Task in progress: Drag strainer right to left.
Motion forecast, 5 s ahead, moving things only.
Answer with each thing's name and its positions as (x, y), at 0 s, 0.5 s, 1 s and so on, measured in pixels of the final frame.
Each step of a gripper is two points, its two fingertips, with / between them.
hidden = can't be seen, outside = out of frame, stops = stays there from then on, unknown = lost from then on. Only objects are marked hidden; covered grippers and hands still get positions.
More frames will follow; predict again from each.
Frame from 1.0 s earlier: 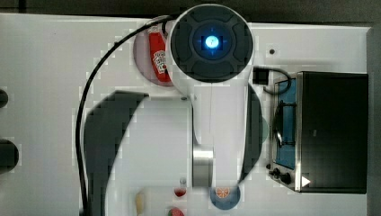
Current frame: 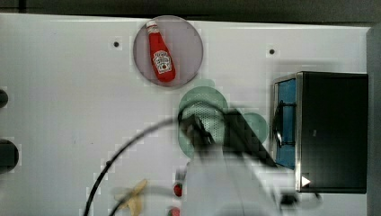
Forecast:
green oval strainer: (203, 124) (203, 124) (203, 123) (201, 123) (196, 122) (172, 127) (154, 130) (139, 125) (125, 120) (108, 118) (90, 120)
gripper: (222, 163)/(197, 126) (207, 147)/(193, 122) (195, 141)/(190, 116) (183, 137)/(180, 113) (177, 136)/(176, 113) (152, 142)/(152, 117) (134, 144)/(134, 119) (121, 134)/(122, 109) (107, 130)/(109, 105) (92, 129)/(94, 106) (70, 133)/(72, 109)

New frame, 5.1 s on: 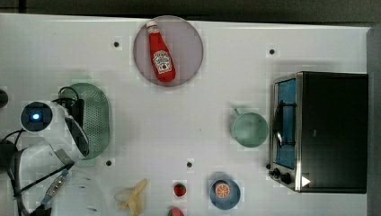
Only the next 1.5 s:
gripper: (67, 135)/(69, 111) (58, 142)/(59, 117) (68, 145)/(61, 117) (104, 126)/(81, 89)

